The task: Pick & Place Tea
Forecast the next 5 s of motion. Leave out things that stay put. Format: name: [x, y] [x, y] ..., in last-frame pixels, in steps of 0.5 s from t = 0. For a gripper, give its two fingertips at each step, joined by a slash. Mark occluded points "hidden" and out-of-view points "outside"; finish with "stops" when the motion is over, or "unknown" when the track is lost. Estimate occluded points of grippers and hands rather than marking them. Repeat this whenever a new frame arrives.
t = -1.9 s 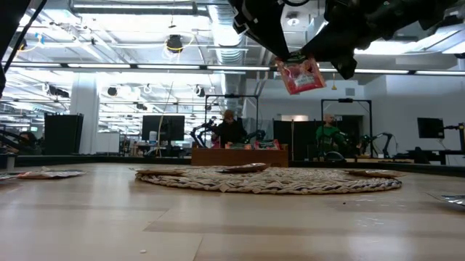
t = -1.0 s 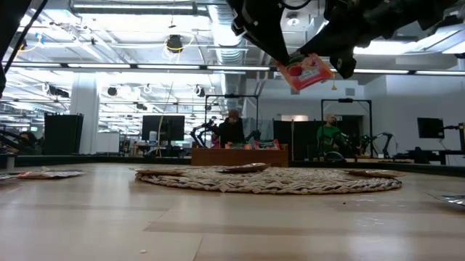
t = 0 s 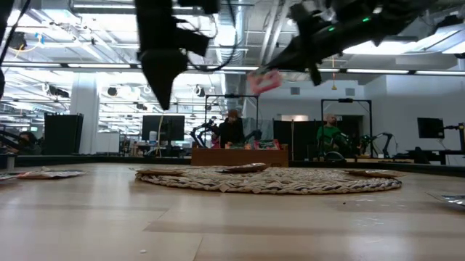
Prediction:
pink tea packet: [264, 80] [249, 105] [234, 131] [234, 136] [234, 140] [234, 141] [234, 143] [234, 148] stops
robot's left gripper: [162, 102]/[164, 108] [137, 99]/[142, 97] [133, 75]/[138, 68] [134, 76]/[138, 69] [134, 77]/[138, 69] [134, 77]/[138, 69] [134, 76]/[138, 69] [134, 76]/[138, 69] [134, 76]/[138, 69] [133, 76]/[135, 66] [124, 79]/[128, 62]
robot's right gripper: [268, 67]/[268, 67] [231, 91]/[231, 91] [235, 118]/[235, 118] [235, 126]/[235, 126] [236, 131]/[236, 131] [234, 129]/[234, 129] [234, 131]/[235, 131] [233, 131]/[237, 132] [232, 130]/[235, 130] [255, 109]/[257, 110] [300, 76]/[301, 79]

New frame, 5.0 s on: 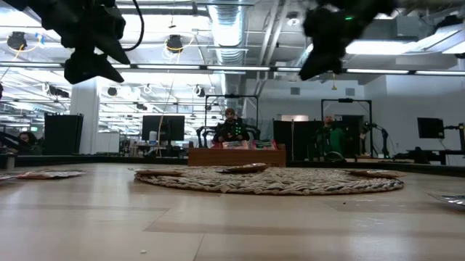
pink tea packet: [3, 177] [3, 177] [3, 177] [4, 177] [7, 177] [10, 177] [8, 176] [34, 151] [114, 89] [184, 42] [212, 51]
robot's left gripper: [124, 79]/[128, 62] [27, 124]/[30, 107] outside outside outside outside outside outside [67, 50]/[67, 50] [182, 28]/[182, 28] [208, 44]/[208, 44]
robot's right gripper: [300, 76]/[301, 79] [334, 57]/[335, 62] [355, 49]/[354, 55] [357, 48]/[356, 54] [356, 50]/[355, 55] [355, 50]/[355, 56] [355, 50]/[355, 56] [355, 50]/[355, 56] [353, 42]/[353, 48] [321, 25]/[319, 33] [267, 25]/[265, 38]

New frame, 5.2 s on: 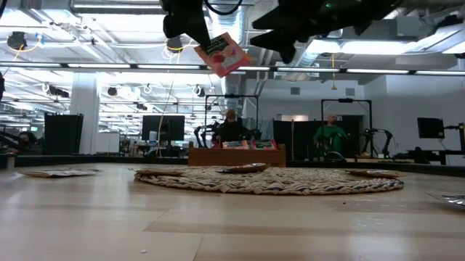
pink tea packet: [223, 55] [222, 60] [227, 57] [234, 55] [240, 55] [242, 54] [237, 70] [232, 98] [234, 128] [232, 127] [231, 130]
robot's left gripper: [209, 45]/[209, 45] [208, 48]/[208, 48] [213, 46]/[213, 46] [222, 41]/[222, 41] [226, 41]/[226, 41] [226, 42]/[226, 42] [216, 52]/[216, 52] [173, 89]/[173, 90] [165, 103]/[166, 102] [158, 90]/[159, 89] [157, 91]/[158, 89]
robot's right gripper: [254, 26]/[250, 40] [235, 24]/[231, 38] [235, 27]/[231, 40] [236, 33]/[232, 45] [235, 36]/[233, 43] [234, 39]/[234, 39] [237, 55]/[237, 55] [225, 94]/[225, 94] [234, 120]/[234, 120] [230, 113]/[230, 113] [225, 119]/[225, 119]

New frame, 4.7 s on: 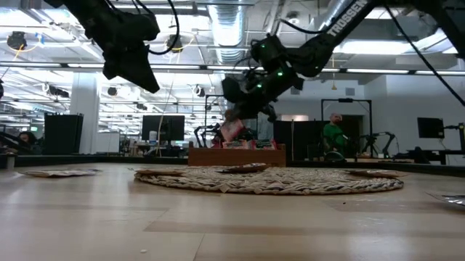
pink tea packet: [232, 129] [230, 131] [230, 133] [231, 133] [233, 145] [235, 148] stops
robot's right gripper: [227, 118]/[227, 118] [227, 122]/[227, 122] [227, 124]/[227, 124] [227, 123]/[227, 123] [227, 122]/[230, 124] [233, 108]/[235, 109] [234, 116]/[235, 116] [224, 123]/[224, 123] [234, 133]/[234, 133] [236, 134]/[236, 134] [235, 144]/[235, 144]

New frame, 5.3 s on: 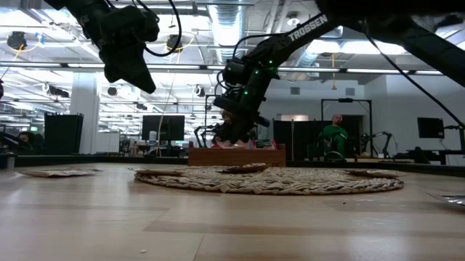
robot's left gripper: [154, 91]/[155, 89] [156, 89]/[157, 87] [157, 88]/[158, 87] [159, 87]/[160, 85] [162, 83]/[163, 81] [171, 81]/[173, 80] [195, 124]/[197, 122] [202, 133]/[204, 132] [196, 146]/[198, 146] stops
robot's right gripper: [231, 142]/[231, 142] [234, 140]/[234, 140] [235, 142]/[235, 142] [239, 137]/[239, 137] [238, 137]/[238, 137] [284, 89]/[284, 89] [319, 31]/[319, 31] [341, 2]/[341, 2] outside outside [366, 20]/[366, 20]

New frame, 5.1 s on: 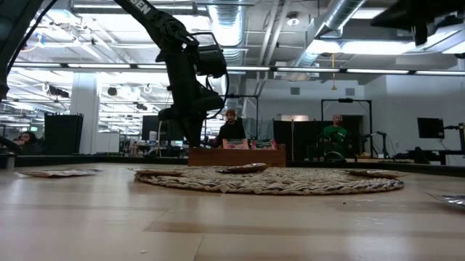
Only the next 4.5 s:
robot's left gripper: [195, 146]/[197, 146] [197, 146]/[199, 145] [189, 154]/[191, 154] [187, 152]/[189, 153] [179, 136]/[181, 135] [138, 75]/[140, 74] [98, 111]/[98, 112] [102, 129]/[100, 129] [98, 140]/[84, 139] [96, 152]/[80, 151]
robot's right gripper: [368, 24]/[368, 24] [367, 37]/[367, 37] stops

